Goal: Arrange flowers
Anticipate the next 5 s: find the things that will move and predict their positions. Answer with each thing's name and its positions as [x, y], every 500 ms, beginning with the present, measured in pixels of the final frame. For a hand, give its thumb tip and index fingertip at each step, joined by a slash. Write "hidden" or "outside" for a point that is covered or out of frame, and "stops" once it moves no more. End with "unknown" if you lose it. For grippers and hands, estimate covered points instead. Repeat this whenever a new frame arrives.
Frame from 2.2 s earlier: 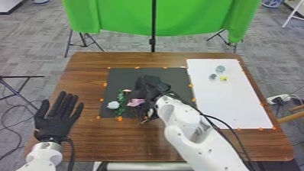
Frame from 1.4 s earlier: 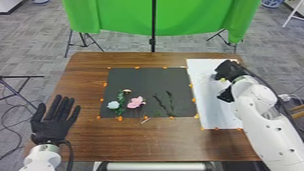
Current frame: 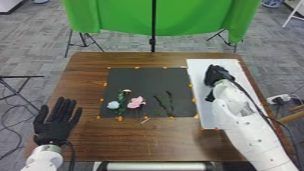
yellow flower: hidden hidden [224, 78] [224, 78] [224, 78] [224, 78] [224, 80] [216, 80] [178, 80] hidden [166, 92]
right hand: [209, 85]/[206, 81] [181, 95]/[178, 90] [153, 104]/[150, 98] [157, 102]/[157, 94] [177, 95]/[178, 84] [207, 87]/[207, 76] [225, 84]/[224, 76] [217, 84]/[214, 80] [180, 81]/[175, 77] [163, 95]/[159, 91] [165, 93]/[161, 88]

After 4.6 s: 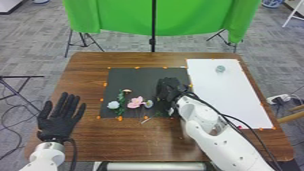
round teal flower: [220, 69] [220, 69] [220, 69] [220, 69] [220, 69] hidden hidden [186, 99] [182, 101] stops
left hand: [48, 102]/[65, 93] [47, 103]/[64, 94] [47, 104]/[63, 95] [46, 104]/[63, 95] [48, 100]/[65, 92] [49, 99]/[66, 90] [48, 100]/[65, 91] [47, 99]/[64, 90] [43, 101]/[62, 92] [33, 95]/[53, 85] [20, 84]/[40, 74]
right hand: [161, 99]/[158, 95] [166, 92]/[161, 86] [193, 80]/[192, 70] [221, 67]/[223, 54] [216, 74]/[215, 62] [220, 76]/[218, 73] [199, 83]/[196, 79] [182, 100]/[178, 96] [179, 96]/[178, 85] [187, 88]/[189, 72] [201, 76]/[208, 57]

